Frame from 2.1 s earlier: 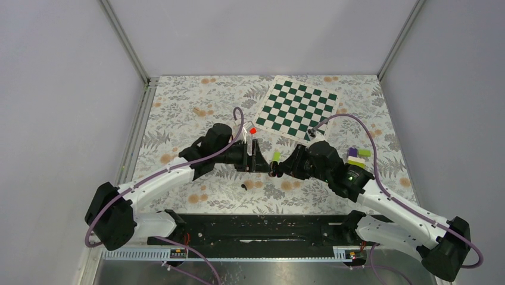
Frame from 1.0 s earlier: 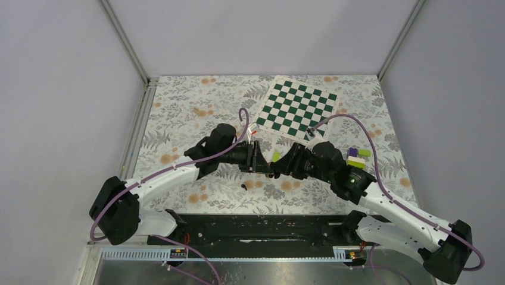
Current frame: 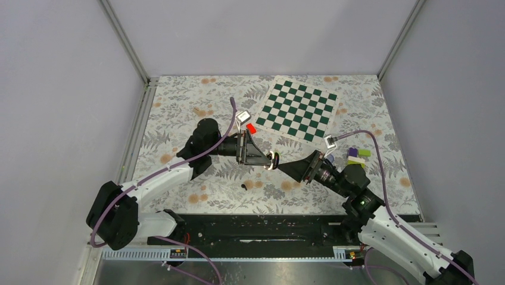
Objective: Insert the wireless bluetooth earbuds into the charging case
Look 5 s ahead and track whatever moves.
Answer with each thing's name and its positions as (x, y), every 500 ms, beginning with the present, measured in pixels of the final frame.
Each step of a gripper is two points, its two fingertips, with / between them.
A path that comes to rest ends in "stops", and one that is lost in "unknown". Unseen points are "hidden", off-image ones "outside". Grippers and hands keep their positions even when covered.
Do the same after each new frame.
black charging case: (272, 161) (271, 161) (271, 160) (271, 160) (270, 161) (270, 166) (279, 174) (289, 183) (289, 184) stops
robot's left gripper: (270, 163)/(271, 162) (270, 163)/(270, 162) (270, 163)/(270, 162) (269, 162)/(270, 161) (265, 166)/(269, 165) (244, 158)/(255, 158) (229, 160)/(247, 154) (228, 158)/(239, 155) (235, 181)/(245, 176) (242, 186)/(248, 183) (241, 186)/(246, 184)
robot's right gripper: (278, 165)/(282, 164) (276, 163)/(275, 161) (275, 162)/(274, 161) (273, 159)/(272, 159) (272, 160)/(272, 160) (272, 166)/(273, 166) (287, 176)/(289, 177) (292, 185)/(295, 186) (288, 184)/(291, 185) stops

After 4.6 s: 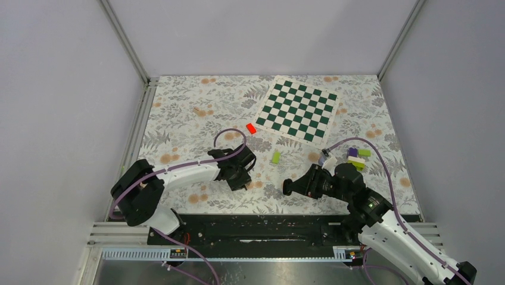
black charging case: (287, 187) (287, 187) (287, 187) (286, 187) (280, 179) (273, 172) (273, 166) (276, 162) (274, 159) (270, 163) (266, 166)
black earbud: (244, 187) (244, 187) (244, 182) (245, 174) (249, 168) (252, 167) (257, 167) (262, 164) stops
robot's left gripper: (242, 187)/(247, 183) (241, 187)/(245, 184) (242, 187)/(245, 186) (243, 172)/(246, 171) (244, 164)/(247, 163) (249, 166)/(252, 165) (253, 165)/(255, 163) (259, 163)/(262, 161) (258, 156)/(261, 154) (258, 159)/(260, 159) (261, 157)/(263, 158)
robot's right gripper: (287, 186)/(290, 187) (287, 187)/(290, 188) (286, 188)/(289, 189) (285, 187)/(288, 187) (281, 178)/(283, 179) (273, 171)/(275, 172) (275, 165)/(277, 167) (278, 161)/(279, 162) (276, 158)/(277, 160) (270, 166)/(270, 167) (267, 168)/(267, 169)

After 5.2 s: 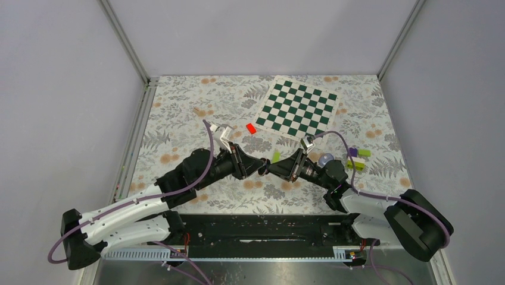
robot's left gripper: (262, 161)/(264, 162) (262, 163)/(264, 164) (262, 162)/(264, 164) (262, 163)/(264, 165) (263, 165)/(265, 166) (264, 165)/(266, 167) (264, 164)/(266, 165) (263, 164)/(265, 166) (263, 165)/(265, 166) (260, 163)/(268, 167) (255, 163)/(271, 172)

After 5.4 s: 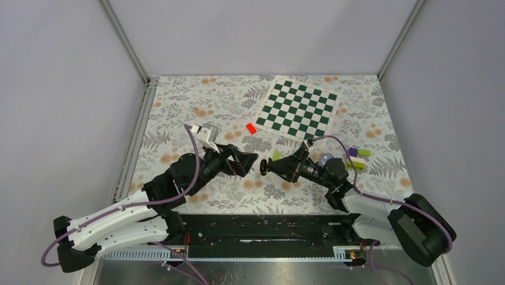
black charging case: (264, 167) (276, 177) (285, 183) (288, 186) (290, 187) (290, 187) (290, 187) (289, 187) (285, 185) stops
black earbud: hidden hidden hidden (226, 150) (226, 150) (226, 150) (225, 151) (222, 155) (217, 158) stops
robot's left gripper: (237, 148)/(257, 154) (215, 156)/(236, 149) (214, 163)/(226, 155) (221, 153)/(227, 146) (220, 150)/(224, 145) (220, 150)/(224, 146) (221, 150)/(223, 147) (219, 149)/(221, 147) (223, 143)/(224, 142) (211, 150)/(223, 142) (210, 157)/(224, 155)
robot's right gripper: (269, 163)/(269, 166) (279, 175)/(280, 175) (285, 183)/(288, 184) (289, 186)/(292, 186) (290, 187)/(293, 188) (289, 187)/(292, 188) (289, 187)/(292, 188) (289, 187)/(292, 188) (286, 184)/(288, 185) stops

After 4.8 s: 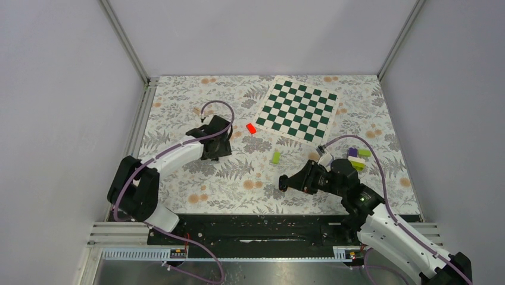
black earbud: (215, 159) hidden hidden hidden (228, 158) (228, 158) (228, 158) (228, 158) (228, 158) hidden hidden
robot's left gripper: (210, 155)/(225, 152) (211, 161)/(223, 160) (222, 159)/(233, 157) (228, 156)/(239, 154) (230, 157)/(240, 155) (232, 158)/(242, 155) (231, 159)/(242, 157) (222, 161)/(238, 159) (230, 160)/(246, 158) (231, 158)/(244, 156) (229, 159)/(238, 158)

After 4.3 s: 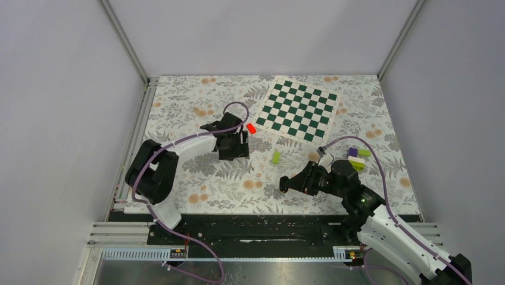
robot's left gripper: (233, 159)/(248, 157) (229, 160)/(240, 158) (229, 158)/(237, 157) (234, 158)/(238, 157) (233, 157)/(242, 156) (234, 158)/(241, 156) (234, 159)/(240, 158) (234, 159)/(235, 159) (234, 153)/(235, 153) (231, 158)/(233, 158) (229, 153)/(240, 152)

